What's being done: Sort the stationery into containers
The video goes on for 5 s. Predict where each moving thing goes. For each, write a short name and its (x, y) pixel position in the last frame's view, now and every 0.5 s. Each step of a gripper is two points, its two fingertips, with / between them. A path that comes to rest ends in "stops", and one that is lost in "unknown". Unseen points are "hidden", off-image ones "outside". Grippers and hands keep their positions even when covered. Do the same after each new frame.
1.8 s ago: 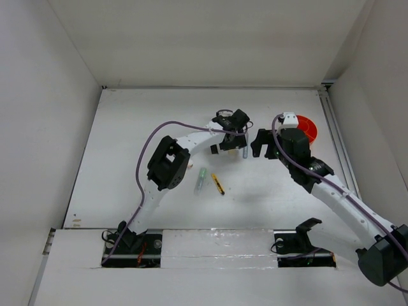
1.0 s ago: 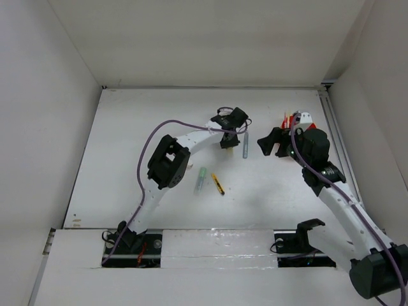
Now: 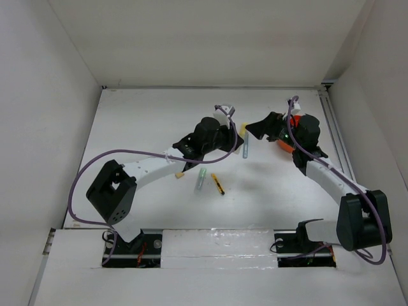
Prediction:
yellow highlighter: (240, 138) (243, 138) (274, 115) (299, 104) (307, 105) (303, 110) (302, 115) (300, 122) hidden hidden hidden
robot's left gripper: (240, 139)/(242, 140) (242, 140)/(245, 141) (231, 136)/(250, 143) (234, 139)/(253, 147) (235, 141)/(254, 150) (235, 141)/(254, 150) (229, 141)/(250, 148) (212, 145)/(235, 146) (188, 174)/(211, 173) (190, 183)/(206, 184) (198, 183)/(201, 183)
robot's right gripper: (246, 126)/(256, 126) (236, 131)/(237, 131) (272, 103)/(275, 102) (299, 98)/(301, 98) (303, 97)/(305, 97) (301, 102)/(303, 102) (295, 107)/(301, 107) (298, 90)/(313, 90) (254, 104)/(271, 102) (243, 114)/(260, 110) (244, 114)/(260, 108)

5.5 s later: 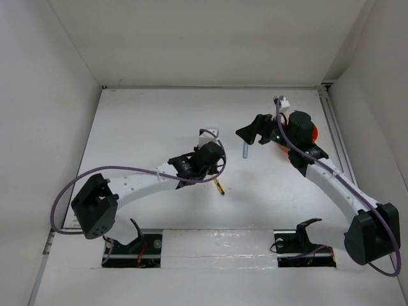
green highlighter: hidden (227, 139) hidden (304, 104) (305, 106) (306, 109) (305, 112) (303, 119) (301, 121) hidden (300, 122)
robot's left gripper: (211, 163)/(214, 163) (225, 144)/(229, 145) (219, 144)/(241, 151) (219, 148)/(240, 156) (221, 148)/(241, 158) (223, 148)/(243, 160) (224, 149)/(243, 160) (221, 148)/(242, 158) (210, 147)/(233, 148) (184, 155)/(206, 147) (176, 167)/(194, 154)
robot's right gripper: (236, 131)/(249, 127) (221, 137)/(232, 134) (223, 133)/(226, 132) (294, 94)/(297, 93) (303, 94)/(305, 94) (302, 99)/(304, 99) (301, 102)/(304, 102) (297, 102)/(309, 100) (271, 85)/(292, 86) (243, 128)/(263, 123) (227, 144)/(244, 136)

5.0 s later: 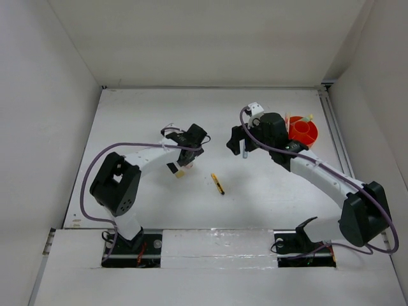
small pink and white stapler: (185, 164) (185, 164) hidden hidden hidden hidden (237, 147) (238, 147) hidden (254, 128) (310, 117)
robot's left gripper: (176, 167)/(194, 154) (181, 167)/(198, 153) (185, 169)/(198, 157) (190, 165)/(193, 162) (189, 163)/(194, 160) (214, 154)/(220, 154) (234, 151)/(239, 154) (234, 149)/(239, 152) (233, 149)/(239, 152) (224, 145)/(245, 158) (221, 153)/(242, 163)
robot's right gripper: (227, 144)/(244, 136) (226, 145)/(241, 137) (225, 145)/(240, 137) (225, 144)/(239, 136) (229, 141)/(242, 134) (235, 132)/(247, 128) (235, 132)/(245, 129) (230, 140)/(239, 137) (230, 144)/(234, 142) (251, 126)/(255, 125) (312, 109)/(317, 109)

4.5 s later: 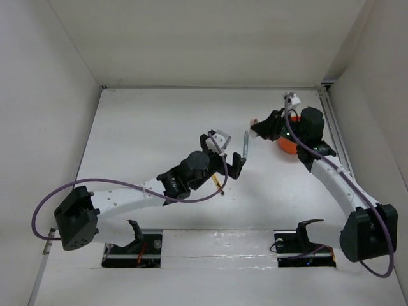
small pink and white stapler: (254, 128) (312, 116) (322, 116) (317, 120) (315, 122) (313, 126) (310, 132) hidden (310, 133) stops
robot's left gripper: (224, 145)/(245, 158) (221, 153)/(242, 163) (224, 157)/(245, 169) (226, 157)/(246, 168) (225, 158)/(245, 169) (224, 157)/(245, 168) (223, 156)/(244, 167) (199, 151)/(223, 151) (170, 170)/(189, 158) (172, 182)/(187, 168) (178, 178)/(180, 175)
robot's right gripper: (251, 126)/(255, 125) (312, 109)/(318, 109) (318, 117)/(323, 118) (317, 116)/(321, 118) (315, 119)/(319, 121) (314, 121)/(318, 123) (311, 119)/(320, 122) (286, 100)/(306, 104) (236, 128)/(255, 123) (230, 139)/(248, 131) (230, 142)/(248, 133)

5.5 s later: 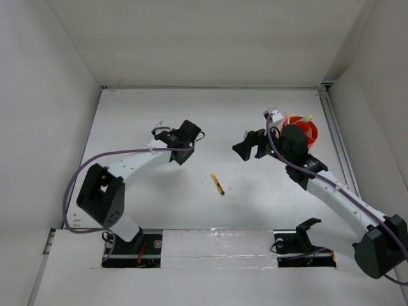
small yellow eraser: hidden hidden hidden hidden hidden (220, 119) (285, 128) (305, 139) (305, 142) (302, 137) (301, 138)
robot's left gripper: (183, 157)/(186, 154) (200, 131)/(203, 127) (207, 130)/(210, 127) (209, 126)/(211, 122) (206, 123)/(209, 119) (203, 131)/(219, 115) (190, 122)/(209, 106) (193, 129)/(214, 116) stops
robot's right gripper: (232, 146)/(248, 139) (212, 143)/(224, 135) (206, 133)/(217, 127) (204, 125)/(210, 122) (205, 121)/(205, 121) (210, 121)/(211, 121) (288, 126)/(289, 127) (306, 140)/(306, 141) (305, 142)/(305, 144) (302, 137)/(302, 138) (303, 137)/(303, 138)

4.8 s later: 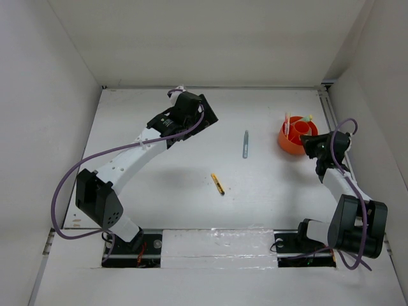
yellow and black utility knife: (217, 184) (217, 184) (217, 184) (217, 184) (217, 184) (216, 184) (218, 176) (233, 146) hidden (270, 118) (302, 105)
robot's left gripper: (195, 130)/(216, 118) (195, 129)/(216, 118) (195, 131)/(216, 120) (205, 174)/(226, 163) (214, 193)/(234, 184) (215, 193)/(222, 189) (216, 186)/(218, 185) (230, 158)/(232, 158) (239, 155)/(240, 155) (226, 145)/(249, 151) (229, 146)/(252, 154)
robot's right gripper: (302, 136)/(302, 138) (302, 134)/(303, 142) (297, 127)/(301, 138) (274, 123)/(289, 128) (265, 129)/(280, 130) (267, 129)/(280, 130) (261, 132)/(273, 131) (238, 140)/(245, 137) (230, 141)/(230, 141) (257, 112)/(258, 112) (296, 92)/(297, 92)

